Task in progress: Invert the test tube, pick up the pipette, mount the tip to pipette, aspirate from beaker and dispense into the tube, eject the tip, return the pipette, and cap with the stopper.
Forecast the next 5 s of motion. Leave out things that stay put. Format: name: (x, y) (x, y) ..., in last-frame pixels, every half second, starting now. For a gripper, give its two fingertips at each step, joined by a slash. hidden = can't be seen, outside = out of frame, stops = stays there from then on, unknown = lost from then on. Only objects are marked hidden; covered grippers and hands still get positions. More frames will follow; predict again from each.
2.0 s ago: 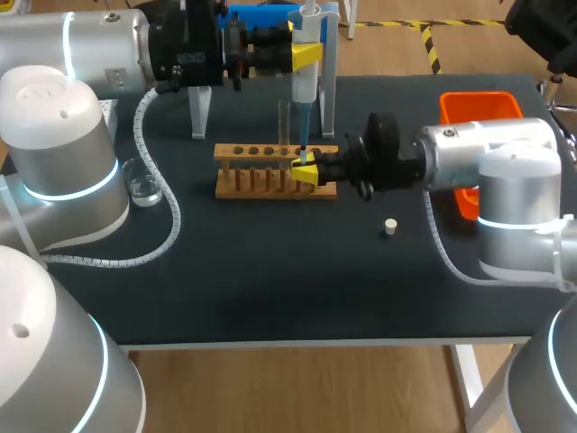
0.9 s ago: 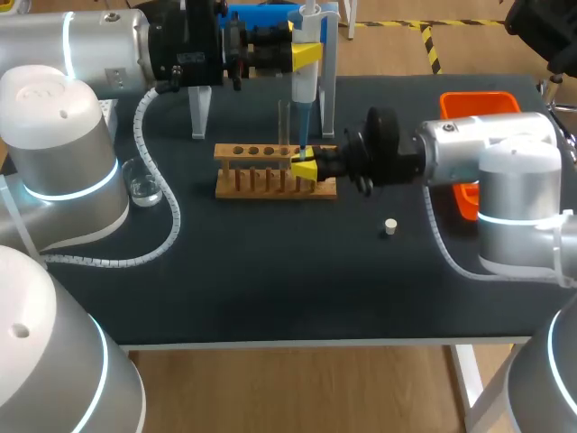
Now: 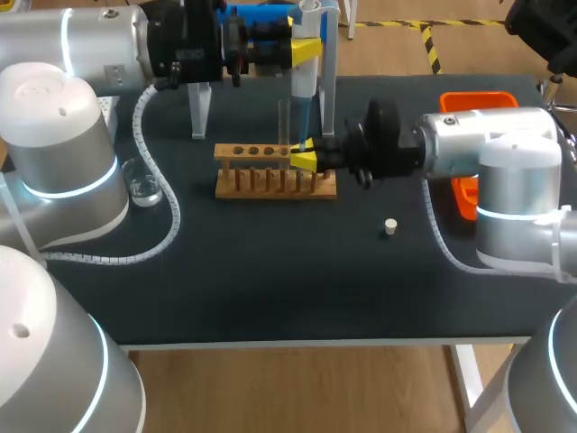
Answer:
white and blue pipette: (305, 62) (305, 61) (305, 64) (305, 66) (305, 66) (295, 63) (219, 62) (153, 61) (140, 60) (126, 59) (117, 59)
translucent blue pipette tip: (301, 162) (301, 160) (301, 162) (300, 165) (300, 165) (290, 160) (223, 155) (164, 150) (154, 147) (144, 144) (137, 142)
robot's left gripper: (319, 31)/(321, 42) (319, 31)/(321, 41) (319, 35)/(321, 45) (319, 35)/(321, 45) (319, 35)/(321, 45) (310, 31)/(313, 42) (232, 34)/(236, 45) (154, 41)/(158, 52) (127, 40)/(130, 50) (128, 37)/(131, 47) (122, 38)/(125, 47)
robot's right gripper: (287, 157)/(286, 155) (288, 153)/(286, 146) (317, 181)/(308, 147) (371, 200)/(360, 162) (384, 204)/(371, 165) stops

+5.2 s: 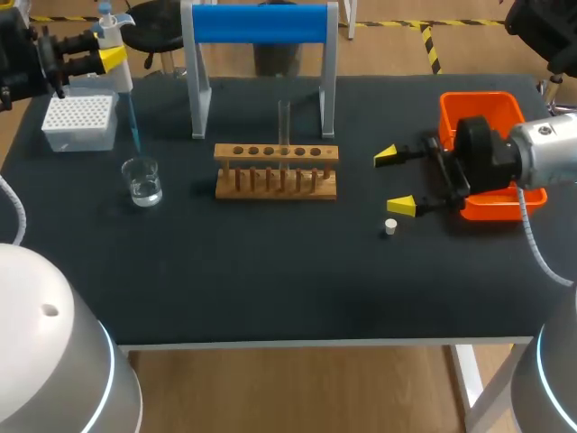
robot's right gripper: (384, 204)/(371, 165) (384, 204)/(371, 165) (384, 204)/(371, 165) (375, 207)/(362, 168) (314, 213)/(305, 174) (262, 218)/(263, 177) (238, 209)/(247, 168) (218, 209)/(232, 170) (202, 214)/(217, 176) (193, 217)/(211, 179) (192, 219)/(210, 181)

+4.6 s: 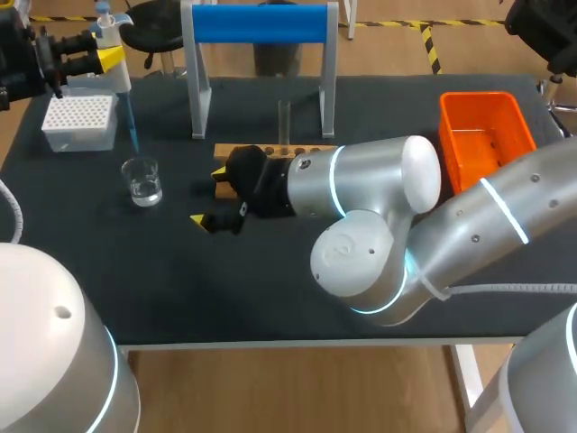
white and blue pipette: (114, 59) (114, 59) (117, 63) (120, 76) (121, 87) (122, 97) (122, 106) (121, 112) (121, 114) stops
translucent blue pipette tip: (135, 143) (135, 143) (136, 144) (139, 152) (141, 159) (143, 166) (144, 171) (142, 175) stops
robot's left gripper: (119, 38)/(122, 48) (119, 38)/(122, 48) (121, 41)/(125, 51) (124, 53)/(128, 63) (128, 65)/(131, 75) (128, 76)/(130, 86) (127, 85)/(130, 94) (125, 90)/(128, 99) (125, 93)/(128, 102) stops

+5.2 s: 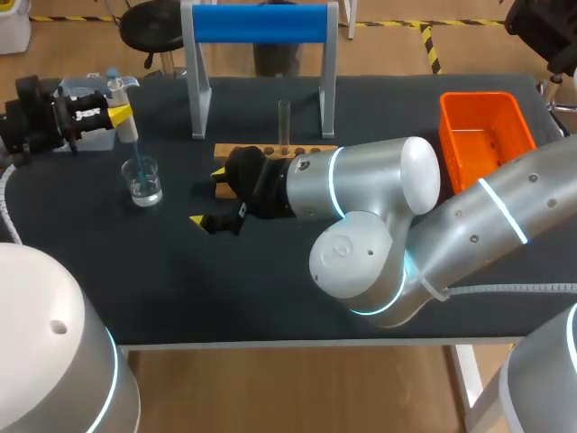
robot's right gripper: (191, 219)/(210, 181) (191, 219)/(210, 181) (188, 216)/(206, 177) (179, 182)/(195, 138) (177, 151)/(188, 105) (167, 109)/(168, 93) (146, 77)/(146, 77) (126, 66)/(126, 66) (113, 68)/(113, 68) (107, 69)/(107, 69) (100, 69)/(100, 69)

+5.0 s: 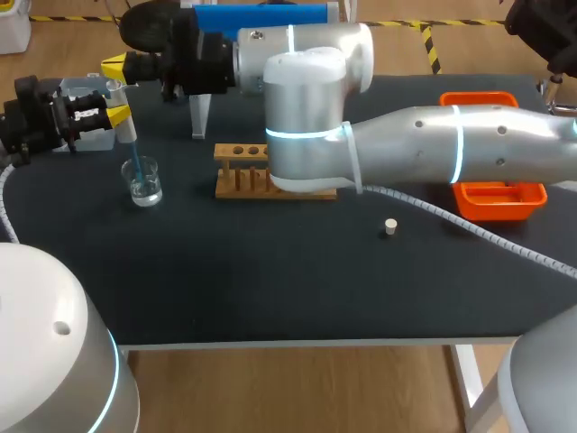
robot's right gripper: (100, 69)/(100, 69) (97, 70)/(97, 70) (97, 72)/(97, 72) (96, 72)/(96, 71) (97, 79)/(97, 79) (99, 85)/(99, 85) (96, 76)/(96, 75) (103, 44)/(109, 24) (170, 48)/(182, 4) (253, 68)/(262, 24) (310, 92)/(313, 50)

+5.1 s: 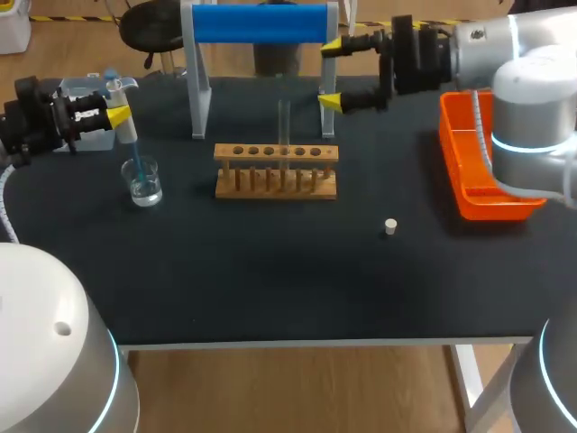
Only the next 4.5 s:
robot's right gripper: (315, 98)/(317, 56) (310, 122)/(309, 84) (299, 136)/(297, 100) (287, 143)/(286, 109) (279, 145)/(279, 112) (273, 147)/(275, 113) (271, 146)/(273, 112) stops

